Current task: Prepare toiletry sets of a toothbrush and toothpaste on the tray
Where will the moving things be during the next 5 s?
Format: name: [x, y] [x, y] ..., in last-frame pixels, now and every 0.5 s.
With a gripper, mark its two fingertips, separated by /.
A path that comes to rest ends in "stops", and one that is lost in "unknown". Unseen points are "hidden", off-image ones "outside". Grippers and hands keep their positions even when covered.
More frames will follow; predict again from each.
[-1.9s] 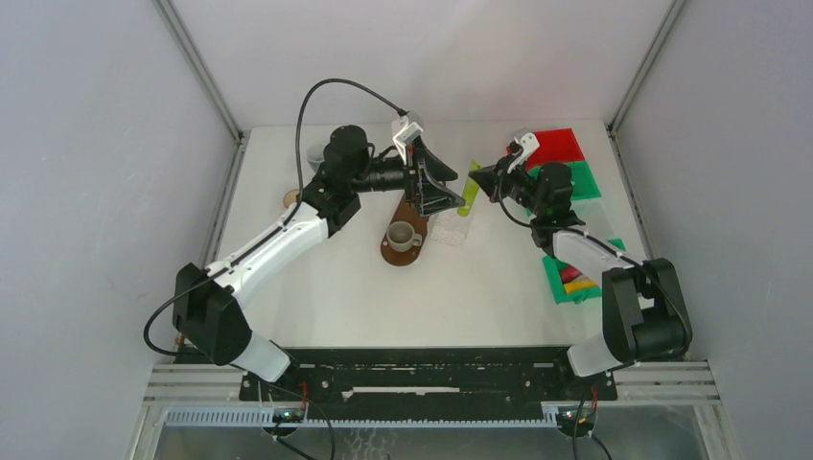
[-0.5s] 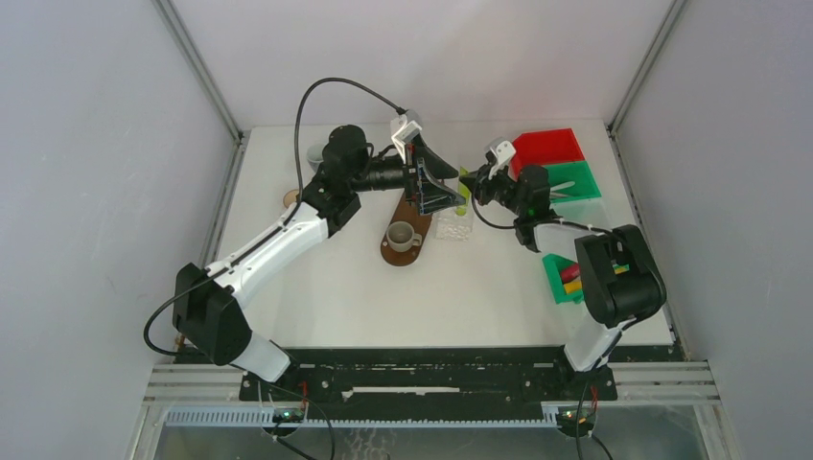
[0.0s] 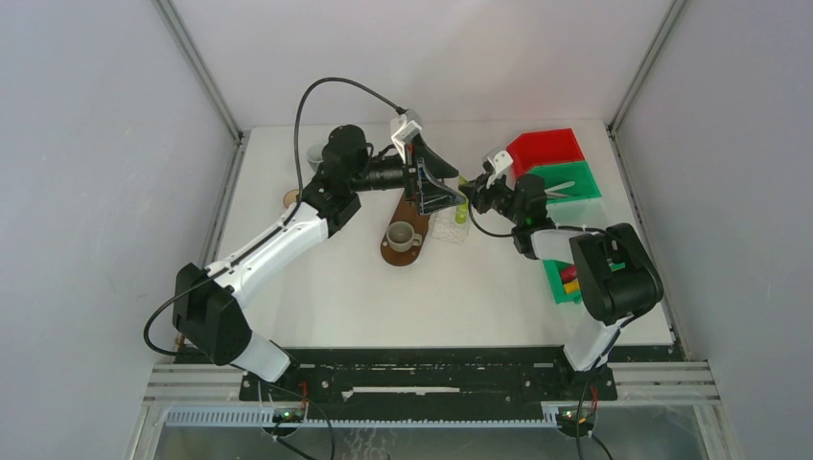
pink toothpaste tube: [578, 269] [578, 269] [578, 269] [578, 269] [578, 269] [578, 269] [578, 269] [578, 269] [578, 269] [569, 252] [557, 229]
robot's left gripper: [459, 174]/[466, 198] [459, 174]/[466, 198] [460, 173]/[466, 198] [459, 174]/[465, 200] [460, 172]/[465, 200] [460, 172]/[465, 200] [460, 172]/[465, 200] [459, 176]/[464, 203] [459, 176]/[464, 203] [460, 181]/[466, 209] [473, 196]/[476, 224]
robot's right gripper: [459, 184]/[460, 184] [458, 188]/[460, 187] [456, 191]/[470, 183] [470, 185]/[502, 169] [551, 218]/[580, 231] [600, 258]/[608, 269] [600, 256]/[607, 267] [597, 254]/[603, 264] [598, 258]/[599, 259] [609, 251]/[609, 251] [573, 224]/[573, 224]

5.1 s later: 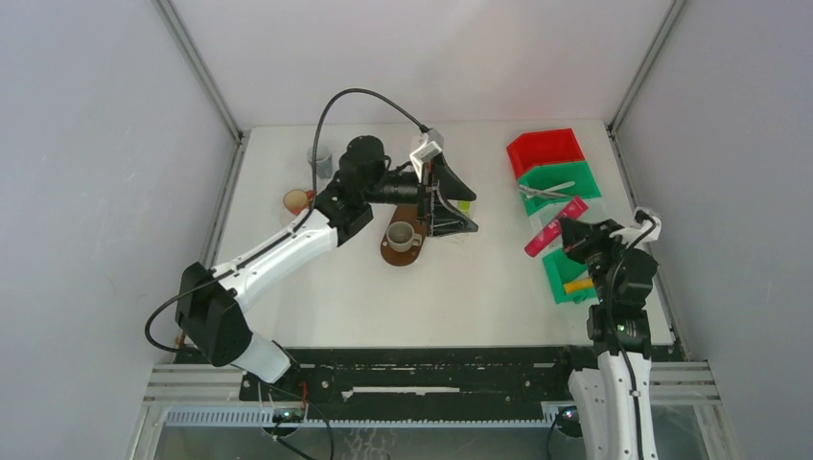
pink toothpaste tube: [555, 226] [530, 212] [506, 200] [499, 200] [492, 205] [485, 214] [483, 219] [483, 222] [485, 218] [475, 205] [468, 191]
robot's left gripper: [477, 198]/[478, 226] [490, 197]/[489, 223] [501, 201]/[498, 221] [502, 217]/[501, 218] [493, 224]/[492, 224] [488, 230]/[488, 230] [485, 235]/[485, 236] [482, 220]/[479, 234] [451, 186]/[454, 206] [418, 161]/[437, 190] [408, 159]/[431, 186]
robot's right gripper: [563, 218]/[563, 218] [532, 194]/[532, 194] [506, 189]/[506, 189] [499, 188]/[499, 188] [492, 193]/[510, 174] [487, 197]/[500, 186] [492, 200]/[495, 196] [495, 203]/[496, 201] [499, 198]/[500, 198] [484, 187]/[484, 187] [473, 170]/[473, 170]

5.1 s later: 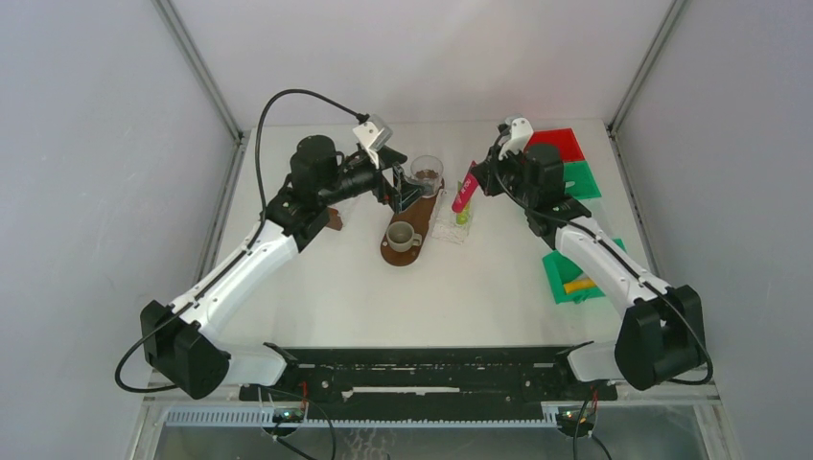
pink toothpaste tube: [466, 188] [467, 194] [465, 194] [463, 200] [462, 206] [460, 212] stops
robot's right gripper: [471, 169]/[471, 169] [471, 174]/[471, 174] [467, 176]/[467, 176] [469, 180]/[469, 180] [466, 183]/[466, 183] [457, 195]/[457, 195] [448, 205]/[463, 196] [465, 200]/[486, 188] [520, 222]/[542, 223] [585, 249]/[601, 268] [606, 258]/[613, 268]

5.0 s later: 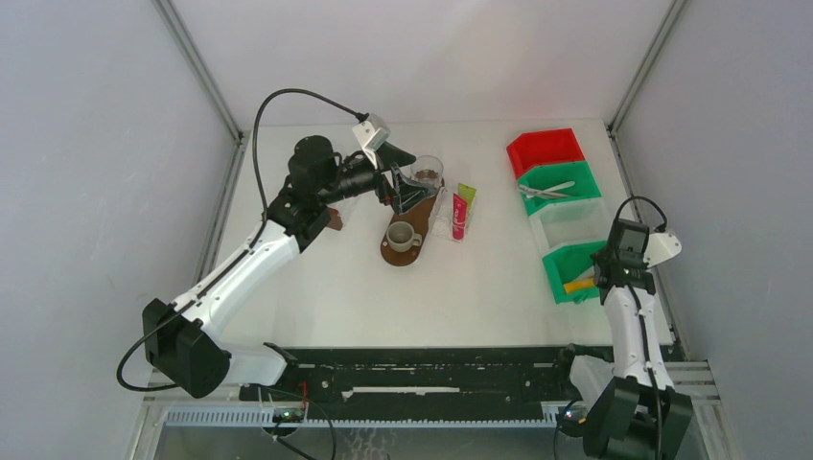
white toothpaste tube with black cap: [589, 272] [589, 272] [588, 271] [583, 266] [572, 252] [531, 226] [471, 237] [445, 262] [442, 261] [432, 253] [428, 249]
robot's left gripper: [417, 159]/[436, 188] [417, 159]/[436, 188] [417, 159]/[436, 188] [417, 159]/[436, 188] [425, 161]/[440, 190] [449, 178]/[458, 204] [435, 242]/[445, 260] [442, 251]/[445, 273] [455, 266]/[455, 267] [445, 256]/[445, 257] [439, 251]/[439, 251]
robot's right gripper: [606, 257]/[613, 268] [602, 261]/[607, 268] [599, 261]/[602, 264] [600, 256]/[600, 256] [602, 240]/[602, 240] [545, 206]/[545, 206] [469, 224]/[469, 224] [445, 245]/[445, 245] [443, 245]/[443, 245] [448, 265]/[456, 245] [429, 288]/[436, 268]

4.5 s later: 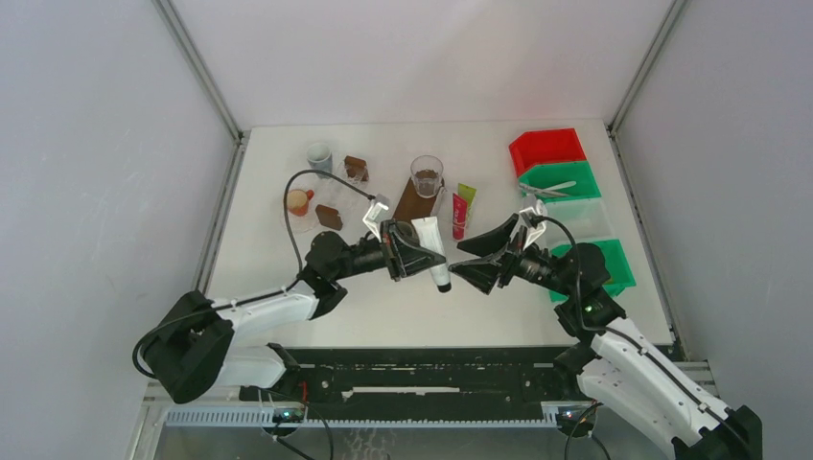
white toothpaste tube with black cap: [432, 253] [428, 249] [424, 245] [424, 247] [423, 251] [419, 249] [384, 212] [353, 166] [342, 149] stops
robot's left gripper: [445, 256]/[445, 256] [439, 251]/[439, 251] [440, 250]/[440, 251] [426, 235]/[427, 247] [424, 232]/[423, 243] [424, 235]/[424, 235] [377, 193]/[377, 193] [339, 140]/[339, 140] [338, 119]/[338, 119] [340, 125]/[340, 125] [342, 129]/[342, 129]
robot's right gripper: [448, 265]/[456, 245] [428, 288]/[435, 268] [424, 282]/[427, 274] [425, 285]/[427, 276] [425, 289]/[427, 280] [425, 292]/[426, 282] [451, 261]/[462, 236] [459, 211]/[480, 197] [449, 161]/[471, 150] [451, 174]/[472, 165] [452, 174]/[472, 166]

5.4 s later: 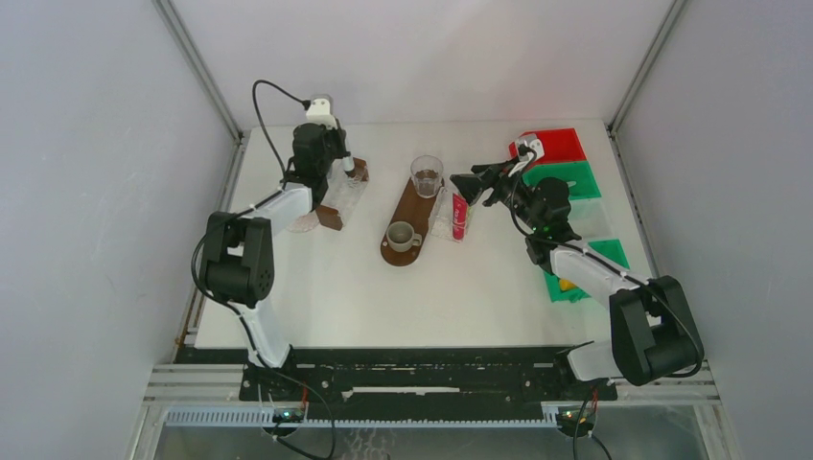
white toothpaste tube with black cap: [346, 156] [347, 158] [346, 159] [346, 159] [346, 159] [346, 160] [346, 168] stops
robot's left gripper: [342, 132]/[342, 132] [343, 135]/[343, 135] [341, 136]/[341, 136] [340, 136]/[341, 136] [342, 136]/[343, 136] [341, 138]/[342, 138] [342, 150]/[342, 150] [339, 149]/[346, 149] [321, 133]/[347, 133] [341, 119]/[365, 124] [367, 141]/[391, 155]
robot's right gripper: [453, 174]/[473, 166] [453, 175]/[472, 167] [454, 175]/[473, 167] [455, 175]/[474, 167] [456, 176]/[475, 169] [456, 176]/[475, 169] [458, 176]/[477, 168] [459, 175]/[477, 168] [459, 176]/[478, 168] [468, 178]/[491, 170] [520, 201]/[547, 206]

